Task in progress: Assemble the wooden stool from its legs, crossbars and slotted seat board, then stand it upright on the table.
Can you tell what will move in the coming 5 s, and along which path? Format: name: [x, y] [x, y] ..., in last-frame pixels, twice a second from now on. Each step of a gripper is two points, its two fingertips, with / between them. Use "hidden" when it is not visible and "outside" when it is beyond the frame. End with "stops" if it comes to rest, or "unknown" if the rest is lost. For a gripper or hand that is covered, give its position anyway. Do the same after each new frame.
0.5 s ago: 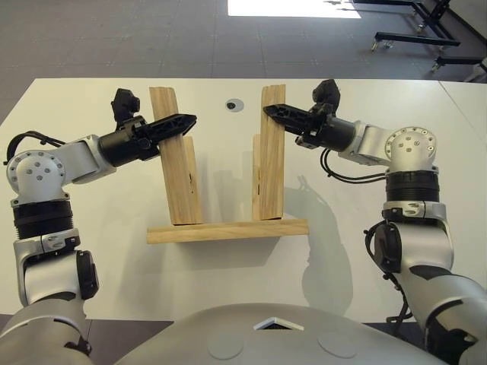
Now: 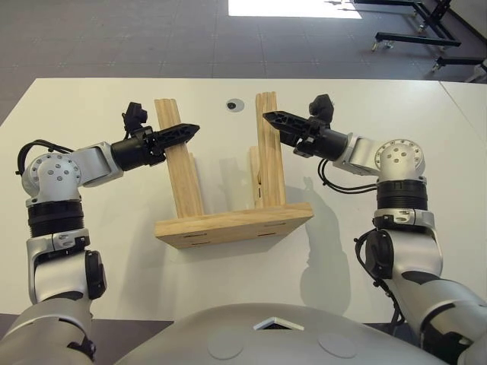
wooden stool: [229, 182] [227, 181] [226, 180] [225, 179] [225, 179] [225, 179] [226, 179] [232, 163] [229, 138] [230, 114] [224, 106]
left black gripper: [200, 127]/[193, 136] [170, 212]/[167, 194] [141, 298]/[141, 252] [175, 254]/[161, 216] [186, 248]/[175, 215] [186, 243]/[177, 224] [184, 241]/[178, 226] [179, 202]/[174, 189] [173, 166]/[169, 158] [171, 139]/[167, 142] [160, 93]/[158, 101]
right black gripper: [263, 115]/[268, 125] [311, 188]/[306, 174] [359, 261]/[344, 223] [294, 250]/[293, 216] [278, 226]/[280, 198] [272, 227]/[279, 201] [274, 226]/[279, 207] [282, 189]/[286, 178] [283, 137]/[286, 136] [280, 101]/[283, 107] [265, 99]/[268, 108]

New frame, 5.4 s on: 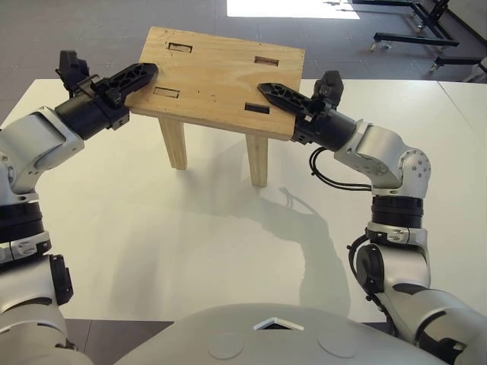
wooden stool: [218, 100] [217, 104] [216, 108] [216, 112] [217, 114] [217, 115] [218, 116] [217, 116] [213, 109] [215, 104] [215, 101]
left black gripper: [157, 67]/[157, 79] [159, 70]/[158, 83] [160, 73]/[159, 87] [162, 76]/[161, 90] [164, 78]/[162, 91] [164, 78]/[162, 91] [164, 78]/[162, 91] [164, 77]/[162, 90] [161, 69]/[161, 85] [123, 27]/[126, 46] [75, 34]/[79, 52]
right black gripper: [257, 86]/[259, 99] [258, 81]/[259, 96] [258, 77]/[259, 94] [257, 77]/[259, 95] [257, 79]/[260, 97] [260, 76]/[263, 93] [263, 73]/[266, 90] [261, 68]/[263, 86] [258, 60]/[261, 78] [268, 55]/[269, 71] [286, 8]/[290, 18]

